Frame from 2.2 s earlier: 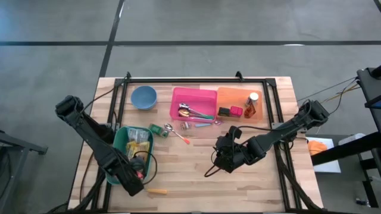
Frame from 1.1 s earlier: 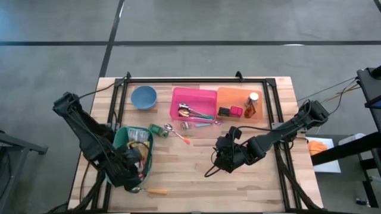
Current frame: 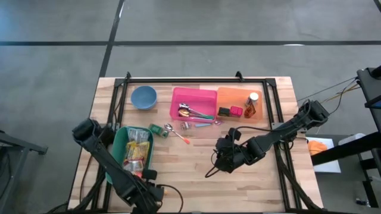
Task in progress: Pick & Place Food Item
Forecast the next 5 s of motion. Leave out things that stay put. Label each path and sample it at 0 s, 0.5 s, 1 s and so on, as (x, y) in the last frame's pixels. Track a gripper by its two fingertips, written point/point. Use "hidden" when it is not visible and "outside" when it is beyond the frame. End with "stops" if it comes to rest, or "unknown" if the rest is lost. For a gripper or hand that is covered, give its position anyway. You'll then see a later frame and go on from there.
wooden-handled spoon: (149, 190) hidden hidden (149, 190) (147, 190) (147, 190) (150, 192) (154, 193) hidden hidden (176, 106)
robot's left gripper: (152, 193)/(151, 198) (153, 193)/(152, 198) (156, 188)/(153, 200) (158, 185)/(155, 198) (159, 185)/(156, 197) (158, 189)/(157, 191) (159, 193)/(158, 195) (168, 194)/(168, 195) (178, 186)/(177, 187) (179, 146)/(179, 147) (185, 102)/(185, 103)

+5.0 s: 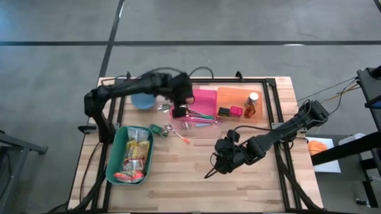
wooden-handled spoon: (176, 106) (190, 103) (199, 108) stops
robot's left gripper: (185, 102)/(185, 103) (194, 96)/(194, 97) (196, 103)/(196, 103) (193, 104)/(193, 104) (190, 104)/(190, 104) (180, 95)/(180, 95) (173, 100)/(173, 100) (174, 100)/(174, 100) (174, 100)/(174, 100) (185, 96)/(185, 96) (196, 94)/(197, 99)
robot's right gripper: (213, 153)/(217, 145) (211, 154)/(214, 146) (210, 154)/(214, 146) (210, 154)/(214, 146) (210, 154)/(214, 146) (212, 154)/(216, 146) (212, 154)/(215, 145) (209, 155)/(211, 146) (205, 141)/(208, 132) (213, 125)/(217, 118) (218, 121)/(223, 114)

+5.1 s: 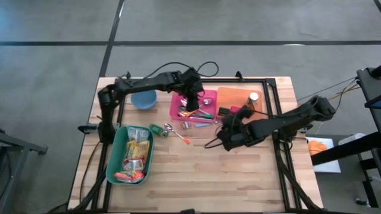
robot's left gripper: (197, 95)/(198, 100) (198, 101)/(200, 105) (195, 106)/(197, 110) (190, 108)/(191, 111) (190, 110)/(190, 110) (190, 109)/(190, 109) (192, 109)/(192, 109) (194, 110)/(194, 112) (192, 112)/(193, 114) (191, 111)/(191, 111) (192, 110)/(192, 110)
robot's right gripper: (222, 119)/(228, 112) (229, 120)/(235, 113) (229, 120)/(236, 113) (229, 120)/(235, 114) (229, 122)/(235, 116) (229, 123)/(235, 116) (228, 124)/(234, 118) stops

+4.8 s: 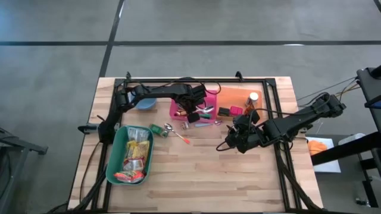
wooden-handled spoon: (195, 111) (195, 111) (196, 110) (195, 108) (194, 107) (194, 107) (194, 106) (193, 105) (193, 105) (193, 105) (194, 101)
robot's left gripper: (192, 110)/(192, 110) (197, 112)/(197, 112) (198, 111)/(198, 114) (196, 109)/(197, 112) (195, 111)/(195, 111) (197, 106)/(197, 106) (195, 104)/(197, 107) (190, 104)/(192, 108) (187, 107)/(188, 109) (187, 105)/(188, 107) (188, 102)/(189, 103)
robot's right gripper: (227, 126)/(233, 119) (227, 126)/(233, 120) (226, 127)/(232, 120) (226, 128)/(232, 121) (226, 128)/(232, 122) (227, 128)/(232, 122) (226, 129)/(232, 122) (226, 132)/(231, 125) (225, 132)/(230, 125) (225, 132)/(230, 125) (217, 129)/(223, 122)

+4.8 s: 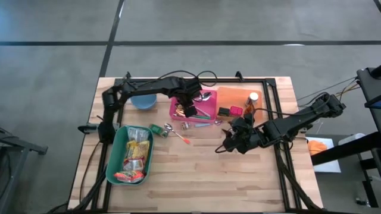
robot's left gripper: (188, 103)/(189, 104) (188, 104)/(189, 106) (194, 111)/(194, 113) (196, 111)/(196, 113) (197, 113)/(196, 115) (197, 112)/(196, 117) (187, 106)/(188, 119) (171, 109)/(174, 120) stops
robot's right gripper: (223, 130)/(228, 123) (211, 124)/(216, 116) (200, 112)/(204, 104) (190, 114)/(193, 105) (190, 111)/(191, 108) (189, 110)/(190, 108) (191, 100)/(192, 98) (194, 95)/(195, 94) (193, 105)/(193, 104) (196, 116)/(196, 115) (198, 119)/(198, 118)

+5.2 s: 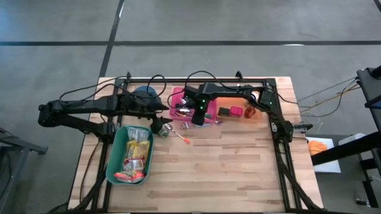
blue-handled spoon: (208, 124) (209, 126) (208, 127) (208, 127) (208, 127) (208, 127) (208, 127) (208, 127) hidden (211, 133) (208, 138)
robot's left gripper: (169, 109)/(172, 120) (169, 109)/(172, 120) (169, 109)/(172, 120) (168, 111)/(171, 122) (169, 111)/(172, 122) (169, 111)/(172, 122) (169, 111)/(173, 122) (169, 111)/(172, 122) (169, 111)/(172, 122) (169, 111)/(173, 121) (171, 117)/(176, 126)
robot's right gripper: (198, 119)/(198, 118) (197, 121)/(199, 115) (197, 117)/(199, 110) (202, 131)/(202, 130) (204, 121)/(204, 121) (210, 126)/(210, 126) (209, 133)/(209, 131) (206, 134)/(205, 128) (205, 136)/(205, 132) (205, 136)/(205, 135) (201, 140)/(201, 139)

